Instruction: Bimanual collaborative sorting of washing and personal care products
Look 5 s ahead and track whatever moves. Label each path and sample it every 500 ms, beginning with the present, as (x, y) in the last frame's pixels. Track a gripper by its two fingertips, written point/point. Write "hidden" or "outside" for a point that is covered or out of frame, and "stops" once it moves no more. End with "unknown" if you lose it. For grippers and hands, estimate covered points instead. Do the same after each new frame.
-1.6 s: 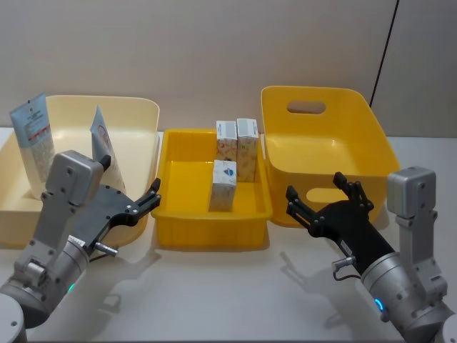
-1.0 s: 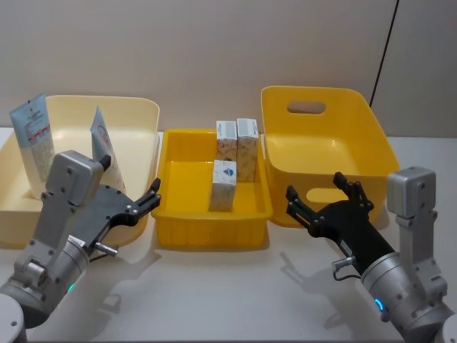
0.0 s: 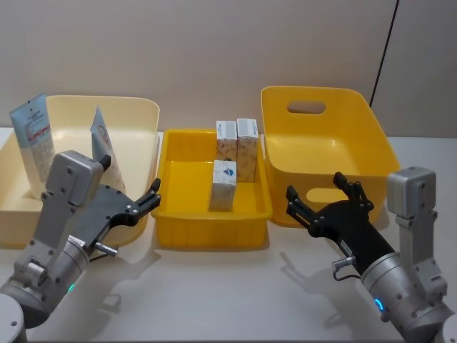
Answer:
robot's right gripper: (292, 188)/(338, 174) (290, 184)/(337, 170) (301, 175)/(350, 160) (284, 195)/(332, 179) (247, 195)/(294, 176) (222, 192)/(269, 176) (208, 195)/(255, 183) (201, 182)/(247, 171) (197, 180)/(243, 167) (198, 180)/(240, 167) (207, 177)/(229, 171)

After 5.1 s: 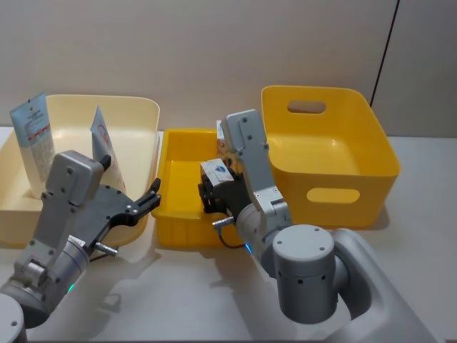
small white patterned carton: (218, 186) (219, 179) (225, 162) (258, 109) (316, 70) (344, 92) (342, 146) (345, 175) (350, 178) stops
robot's left gripper: (106, 160)/(154, 183) (106, 160)/(154, 183) (106, 160)/(154, 183) (106, 160)/(154, 183) (106, 160)/(154, 183) (106, 160)/(154, 183) (106, 160)/(154, 183) (106, 160)/(154, 183) (94, 143)/(142, 169) (72, 119)/(122, 145) (69, 124)/(120, 143)
robot's right gripper: (208, 177)/(228, 171) (208, 176)/(228, 170) (212, 148)/(233, 141) (247, 84)/(270, 78) (318, 39)/(342, 35) (344, 69)/(367, 63) (334, 111)/(359, 103) (322, 128)/(367, 114) (320, 133)/(367, 117) stops

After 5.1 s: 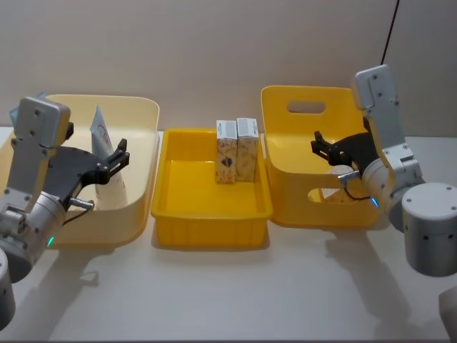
blue and white tube with red logo: (107, 160) (107, 160) (105, 159) (99, 157) (93, 156) (92, 156) (91, 156) (92, 154) (96, 142) (107, 113) (119, 89)
robot's left gripper: (69, 127)/(120, 145) (72, 142)/(119, 155) (70, 146)/(115, 159) (74, 148)/(110, 159) (82, 151)/(102, 157) (83, 152)/(99, 156) (84, 152)/(98, 156) (84, 152)/(98, 156) (90, 135)/(104, 140) (102, 106)/(116, 113) (115, 82)/(129, 88)
robot's right gripper: (320, 134)/(367, 119) (320, 134)/(367, 119) (320, 134)/(367, 119) (320, 134)/(367, 119) (320, 134)/(367, 119) (320, 134)/(367, 119) (320, 134)/(367, 119) (320, 134)/(367, 119) (320, 134)/(367, 119) (320, 134)/(367, 119) (309, 129)/(355, 112)

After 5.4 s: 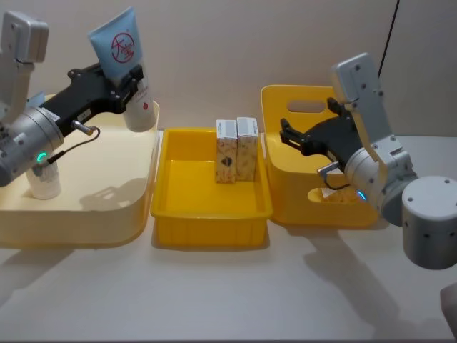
blue and white tube with red logo: (129, 70) (137, 66) (146, 63) (160, 59) (167, 59) (167, 62) stops
robot's left gripper: (124, 64)/(137, 71) (133, 56)/(145, 63) (145, 56)/(156, 63) (160, 51)/(171, 59) (167, 51)/(178, 59) (165, 55)/(177, 62) (167, 57)/(178, 65) stops
robot's right gripper: (286, 121)/(331, 100) (259, 122)/(302, 96) (226, 134)/(265, 104) (179, 136)/(215, 101) (144, 125)/(181, 88) (150, 113)/(189, 78) (164, 111)/(205, 77) (166, 108)/(206, 78) (156, 112)/(196, 86) (149, 108)/(189, 82) (145, 106)/(183, 79)

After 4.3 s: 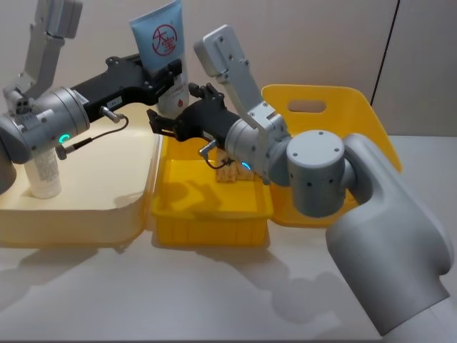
blue and white tube with red logo: (166, 64) (166, 65) (165, 65) (165, 65) (165, 65) (165, 65) (165, 66) (165, 65) (195, 59) (245, 48) (286, 41)
robot's left gripper: (165, 58)/(176, 65) (164, 58)/(176, 66) (164, 58)/(175, 66) (164, 58)/(175, 66) (163, 58)/(175, 66) (163, 58)/(175, 66) (164, 58)/(175, 66) (158, 53)/(183, 70) (152, 51)/(188, 74) stops
robot's right gripper: (152, 112)/(191, 86) (146, 106)/(185, 80) (146, 103)/(178, 81) (148, 100)/(174, 83) (148, 100)/(173, 83) (148, 100)/(174, 83) (148, 100)/(174, 83) (148, 100)/(173, 83) (167, 91)/(192, 73) (224, 79)/(250, 63) (274, 70)/(301, 56)

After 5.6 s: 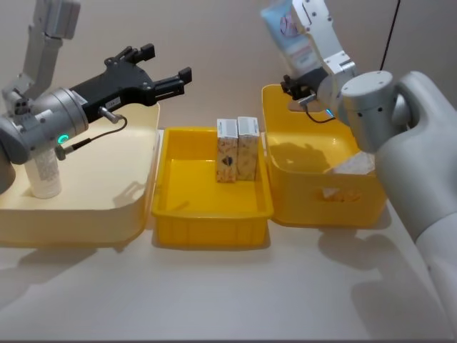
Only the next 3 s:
small white patterned carton: (350, 178) (346, 183) (343, 187) (339, 192) stops
blue and white tube with red logo: (301, 51) (307, 73) (313, 95) (319, 116) stops
robot's right gripper: (289, 77)/(318, 62) (288, 82)/(326, 62) stops

